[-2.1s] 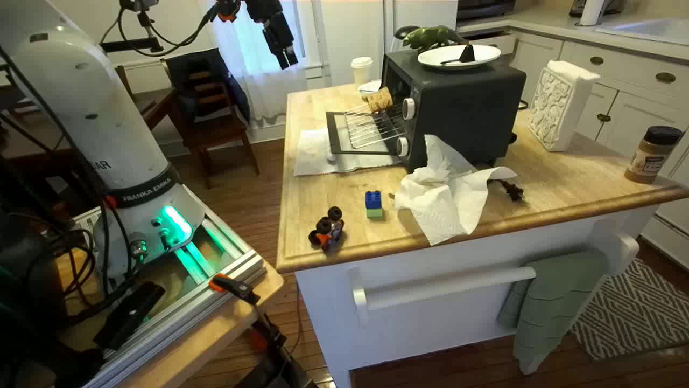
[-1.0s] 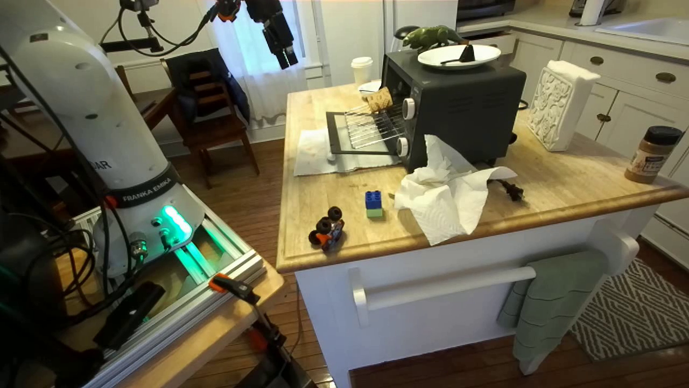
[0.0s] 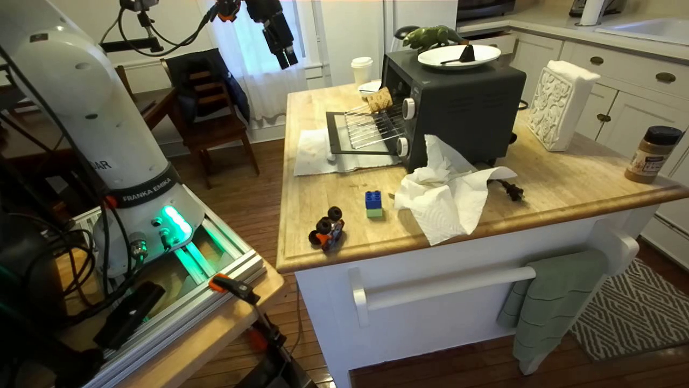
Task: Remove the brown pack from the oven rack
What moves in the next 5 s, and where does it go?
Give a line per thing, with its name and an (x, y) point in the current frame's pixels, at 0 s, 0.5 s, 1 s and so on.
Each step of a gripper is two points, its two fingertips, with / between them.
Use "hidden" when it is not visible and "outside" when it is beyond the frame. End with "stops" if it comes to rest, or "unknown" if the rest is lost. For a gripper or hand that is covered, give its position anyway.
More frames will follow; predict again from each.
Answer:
gripper: (294, 65)/(286, 68) (294, 65)/(286, 68) (294, 65)/(286, 68) (294, 65)/(286, 68) (294, 65)/(286, 68) (294, 65)/(286, 68) (294, 65)/(286, 68) (292, 66)/(287, 66) (309, 62)/(312, 65) (327, 58)/(331, 69) (343, 66)/(344, 78)

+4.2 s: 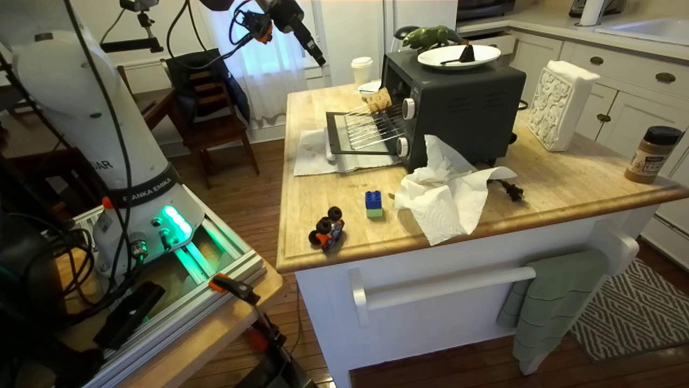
brown snack pack: (379, 101) (379, 101) (379, 101) (379, 101) (379, 101) (378, 101) (368, 90) (358, 80) (338, 70) (317, 68) (322, 72)
gripper: (320, 57)/(324, 64) (332, 62)/(334, 74) (351, 69)/(351, 82) (365, 79)/(365, 91) (374, 87)/(374, 97) (377, 92)/(377, 101) (377, 96)/(377, 99) (366, 86)/(366, 87) (337, 65)/(337, 66) (312, 65)/(312, 66) (319, 64)/(318, 64)

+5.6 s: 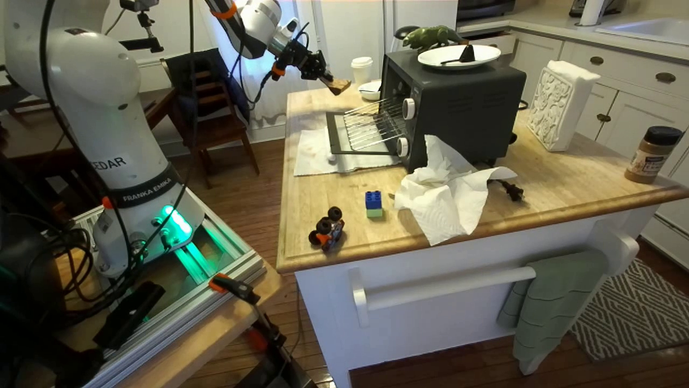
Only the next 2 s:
brown snack pack: (336, 85) (336, 91) (335, 95) (334, 99) (333, 103)
gripper: (332, 79)/(331, 80) (335, 85)/(330, 90) (328, 77)/(314, 88) (334, 74)/(316, 77) (339, 74)/(321, 66)

